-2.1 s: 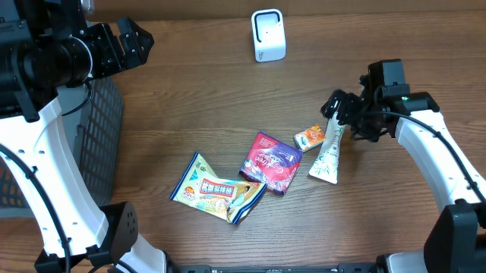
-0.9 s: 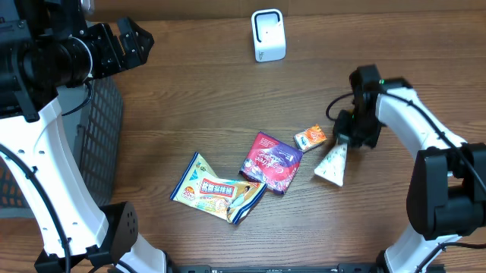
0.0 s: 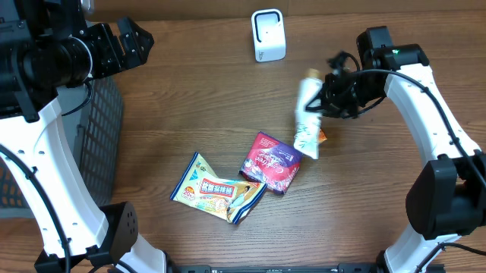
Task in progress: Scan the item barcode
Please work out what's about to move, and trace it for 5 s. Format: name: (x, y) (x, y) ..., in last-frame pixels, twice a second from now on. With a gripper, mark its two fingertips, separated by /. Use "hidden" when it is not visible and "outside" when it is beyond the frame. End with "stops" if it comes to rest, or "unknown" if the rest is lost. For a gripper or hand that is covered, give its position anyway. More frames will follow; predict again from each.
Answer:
white tube with gold cap: (308, 116) (357, 134) (364, 138) stops
pink and purple packet: (271, 162) (271, 162) (271, 162) (271, 162) (273, 163) (275, 161) (276, 159) (276, 159) (278, 157) (283, 152) (262, 149)
yellow snack bag with blue edges: (216, 192) (216, 192) (216, 192) (216, 192) (216, 192) (216, 192) (216, 192) (213, 199) (210, 204) stops
robot's right gripper: (311, 111)/(312, 112) (364, 118)/(366, 119) (348, 123)/(368, 129) (256, 151)/(286, 139) (259, 150)/(286, 138) (308, 113)/(308, 113) (259, 171)/(282, 158) (232, 198)/(248, 188) (252, 181)/(274, 168) (277, 171)/(279, 169) (254, 132)/(254, 132)

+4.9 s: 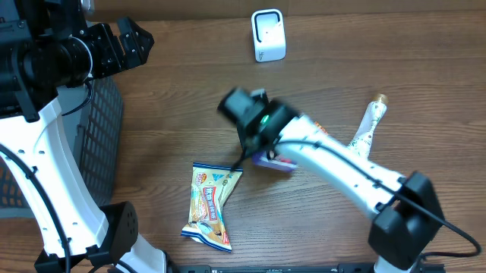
pink and purple packet: (273, 149) (232, 149) (232, 149) (235, 147) (256, 133) (243, 128) (260, 130) (264, 130) (283, 125) (298, 121) (298, 121)
small orange packet: (312, 136) (312, 136) (312, 136) (312, 136) (312, 136) (312, 136) (320, 137) (321, 137) (322, 137) (333, 143) (333, 143)
robot's right gripper: (263, 139)/(263, 139) (269, 134)/(275, 134) (207, 171)/(235, 151) (225, 167)/(241, 155) (247, 132)/(247, 132) (247, 128)/(247, 129) (308, 124)/(322, 132) (270, 121)/(284, 122) (295, 117)/(302, 119) (302, 111)/(314, 115) (329, 99)/(339, 102)

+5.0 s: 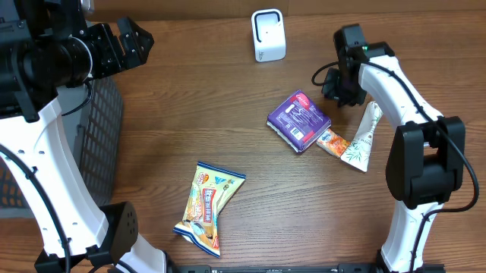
pink and purple packet: (298, 121) (264, 133) (264, 133) (279, 126) (310, 120) (327, 130) (325, 138) (310, 143) (295, 149) (301, 148) (307, 153)
small orange packet: (333, 143) (333, 143) (333, 143) (333, 143) (331, 145) (326, 151) (314, 159) (298, 167) (282, 176) (279, 177) (278, 178)
robot's right gripper: (329, 99)/(339, 102) (288, 129)/(301, 132) (274, 120)/(300, 122) (283, 129)/(284, 129) (340, 105)/(340, 105) (352, 119)/(353, 119) (320, 139)/(325, 138) (299, 124)/(326, 119) (266, 150)/(289, 135) (284, 137)/(284, 137) (286, 139)/(305, 131)

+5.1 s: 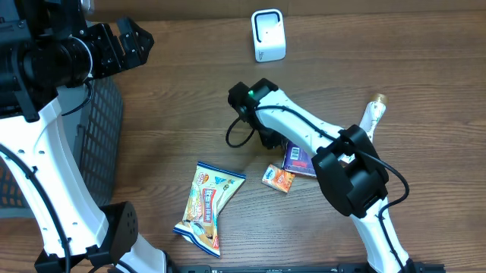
pink and purple packet: (308, 154) (308, 155) (286, 124) (274, 104) (286, 116) (286, 116) (282, 101) (274, 62) (266, 23) (284, 17) (305, 3)
robot's right gripper: (284, 142)/(303, 134) (300, 138)/(300, 138) (264, 96)/(264, 96) (295, 113)/(295, 113) (315, 107)/(341, 115) (287, 112)/(306, 118) (297, 118)/(297, 118) (288, 69)/(288, 69) (281, 19)/(281, 19) (284, 33)/(284, 33) (445, 2)/(445, 2)

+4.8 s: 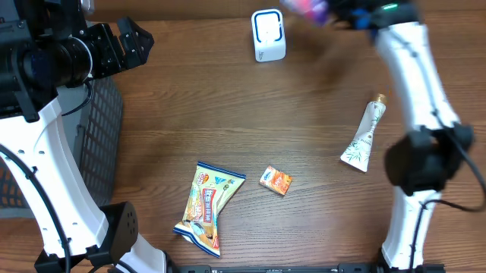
white tube with gold cap: (364, 136) (364, 136) (364, 136) (364, 136) (364, 136) (365, 136) (353, 130) (353, 130) (353, 130) (354, 131) (341, 96)
robot's right gripper: outside outside outside (441, 58)/(457, 89) (346, 114)/(382, 124) (359, 136)/(370, 139) (357, 116)/(360, 117) (357, 122)/(361, 123) (354, 121)/(369, 125) (353, 124)/(367, 128) (352, 109)/(353, 109)

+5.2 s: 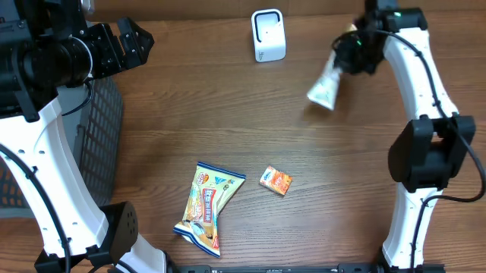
white tube with gold cap: (332, 72) (265, 30) (324, 36) (383, 42) hidden hidden hidden hidden hidden hidden hidden
robot's right gripper: (336, 68)/(336, 68) (273, 20)/(274, 20) (281, 8)/(282, 8) (327, 17)/(327, 17) outside outside outside outside (341, 71)/(368, 87) (259, 102)/(290, 101) (275, 133)/(304, 128)

